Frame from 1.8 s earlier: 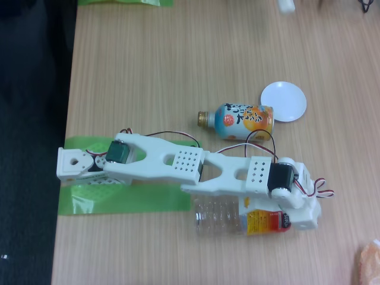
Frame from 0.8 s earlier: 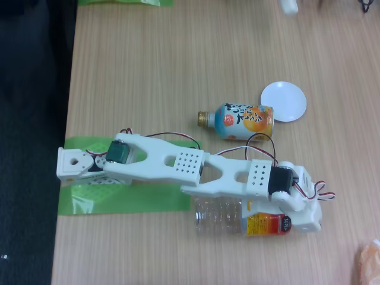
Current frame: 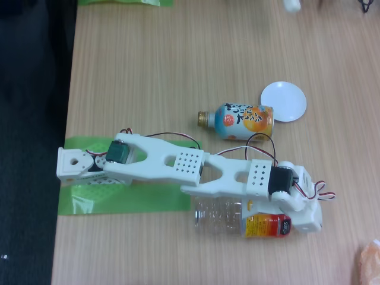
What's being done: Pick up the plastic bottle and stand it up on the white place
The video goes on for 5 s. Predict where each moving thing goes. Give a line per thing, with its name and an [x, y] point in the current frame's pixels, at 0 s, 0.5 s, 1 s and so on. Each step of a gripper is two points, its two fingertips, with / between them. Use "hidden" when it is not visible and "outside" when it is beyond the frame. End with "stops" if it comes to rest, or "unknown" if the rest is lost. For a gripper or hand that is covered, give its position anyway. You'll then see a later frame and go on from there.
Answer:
clear plastic bottle with pink and yellow label: [250, 217] [252, 217] [257, 184] [263, 143] [246, 86] [237, 73] [222, 52] [236, 36] [261, 32] [277, 45] [282, 61]
gripper: [318, 226]/[318, 214] [322, 225]/[322, 213] [333, 213]/[334, 199] [334, 168]/[338, 152] [311, 78]/[312, 58] [292, 63]/[292, 42] [286, 44]/[285, 24] outside outside [302, 18]/[294, 3] [309, 38]/[301, 24]

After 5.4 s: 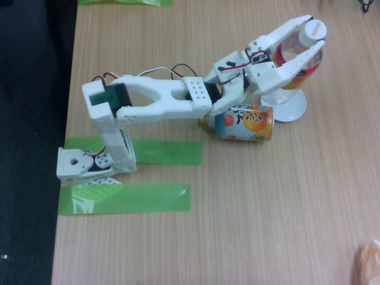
clear plastic bottle with pink and yellow label: [295, 64] [301, 71] [305, 72] [304, 75] [303, 77] [302, 75] [302, 74] [301, 73] stops
gripper: [324, 38]/[317, 24] [334, 44]/[327, 31] [339, 45]/[332, 32] [339, 46]/[332, 33] [335, 52]/[329, 40] [329, 39]/[322, 27] [332, 44]/[325, 32] [331, 48]/[324, 36] [331, 47]/[317, 25] [330, 47]/[315, 23] [328, 25]/outside

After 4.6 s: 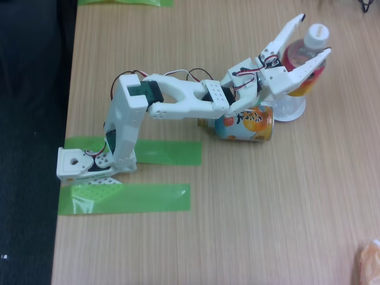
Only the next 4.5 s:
gripper: [330, 47]/[315, 23] [323, 9]/outside outside [221, 20]/outside [71, 33]/[21, 28] [23, 78]/[5, 83] [27, 80]/[18, 81] stops

